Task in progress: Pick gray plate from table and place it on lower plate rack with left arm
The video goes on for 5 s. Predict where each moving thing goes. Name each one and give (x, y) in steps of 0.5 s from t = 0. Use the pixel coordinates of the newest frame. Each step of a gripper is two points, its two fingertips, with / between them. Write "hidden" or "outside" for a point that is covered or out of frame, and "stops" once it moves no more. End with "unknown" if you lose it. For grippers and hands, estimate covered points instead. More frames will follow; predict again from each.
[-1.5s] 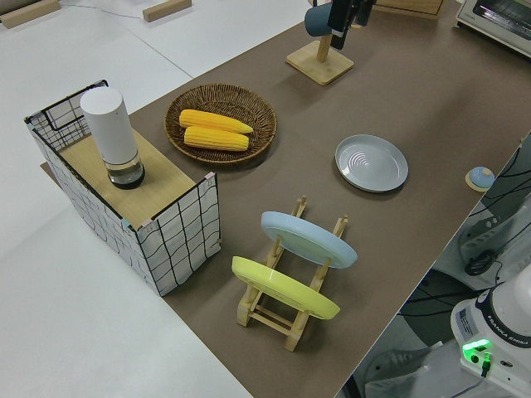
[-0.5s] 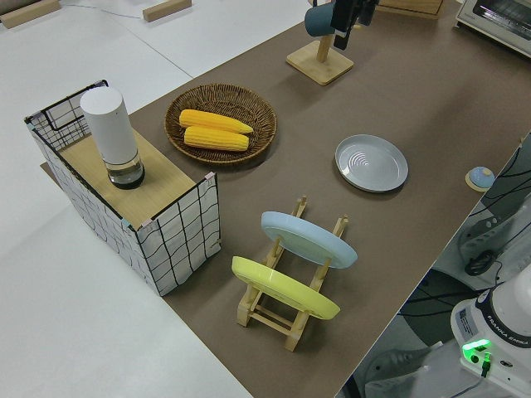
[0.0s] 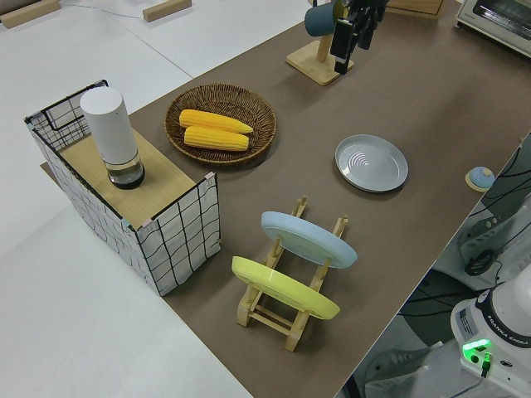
gray plate: (372, 163) (372, 163) (372, 163) (372, 163) (371, 163) (370, 162) (369, 160) (369, 156) (369, 148) (369, 141) (370, 128)
robot gripper: (340, 73)/(363, 48) (343, 113)/(364, 89) (345, 154)/(364, 130) (347, 181)/(365, 158) (348, 189)/(363, 169) (350, 186)/(360, 173) (351, 184)/(356, 176) (353, 177)/(356, 171) (355, 167)/(357, 161) (356, 156)/(359, 151) (359, 138)/(361, 133)

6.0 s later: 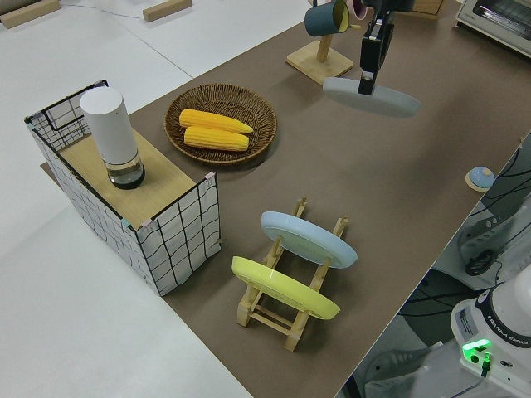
gray plate: (372, 97) (359, 106) (347, 123) (334, 141) (330, 158) (327, 176) (324, 193) (326, 201) stops
robot gripper: (364, 94)/(368, 89) (355, 98)/(358, 93) (342, 111)/(345, 107) (329, 125)/(332, 121) (327, 143)/(330, 139) (326, 161)/(329, 157) (325, 177)/(328, 173) (327, 183)/(331, 179) (326, 165)/(335, 162) (323, 141)/(340, 140) (339, 96)/(363, 83)

